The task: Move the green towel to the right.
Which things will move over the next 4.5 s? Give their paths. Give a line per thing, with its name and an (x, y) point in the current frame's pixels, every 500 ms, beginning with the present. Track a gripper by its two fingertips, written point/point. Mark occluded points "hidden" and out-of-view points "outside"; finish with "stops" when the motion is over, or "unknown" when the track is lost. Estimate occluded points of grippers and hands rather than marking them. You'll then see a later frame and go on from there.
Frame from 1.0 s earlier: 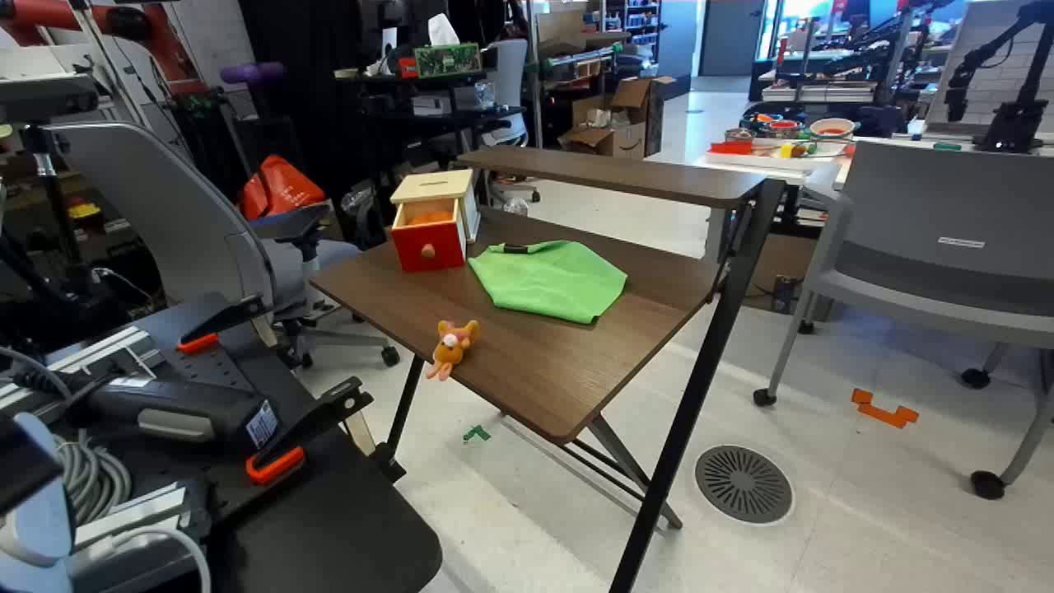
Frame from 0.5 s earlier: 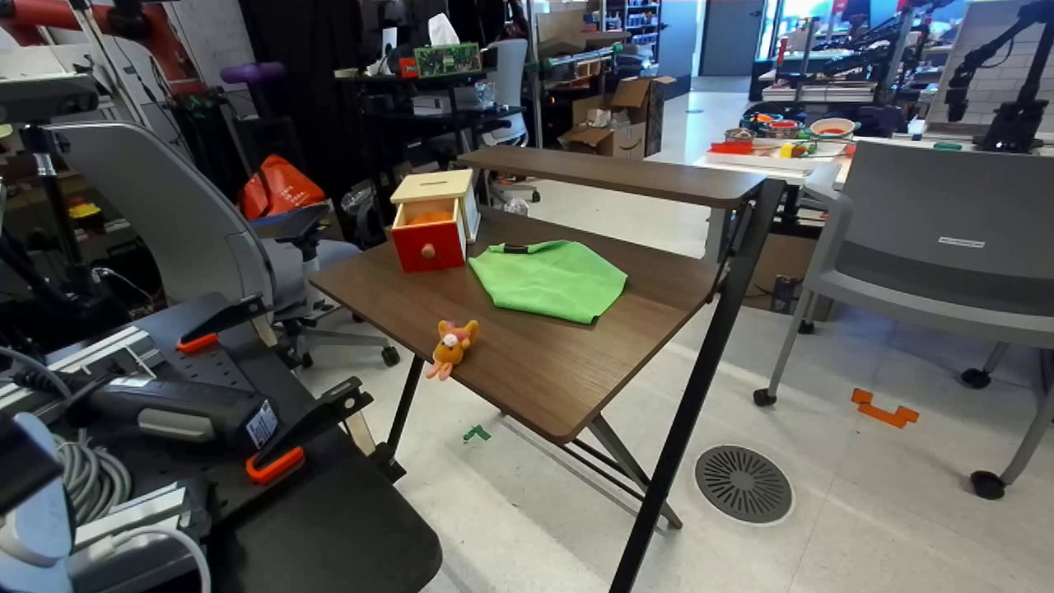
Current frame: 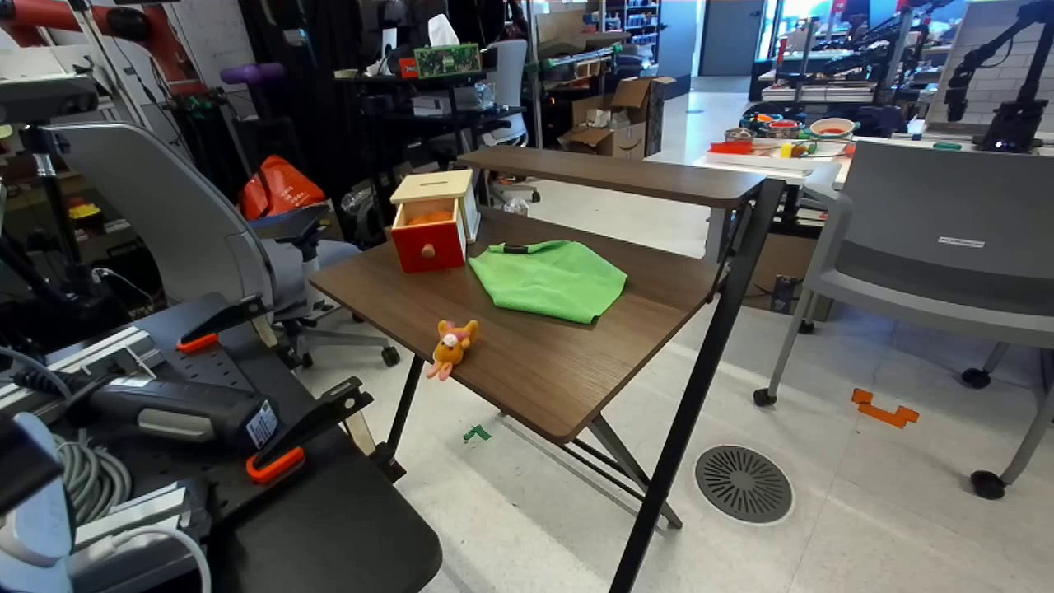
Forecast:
green towel: (548, 280) (548, 280) (548, 280) (548, 280) (548, 280) (548, 280) (558, 288) (569, 298) (578, 317) (581, 342)
gripper: (310, 70)/(309, 66) (431, 149)/(434, 130) (433, 142)/(436, 123) (468, 180)/(474, 158) (507, 224)/(511, 201) (533, 258)/(535, 235) (546, 287)/(548, 265) (562, 301)/(564, 279) (576, 331)/(579, 307) (577, 360)/(584, 334)

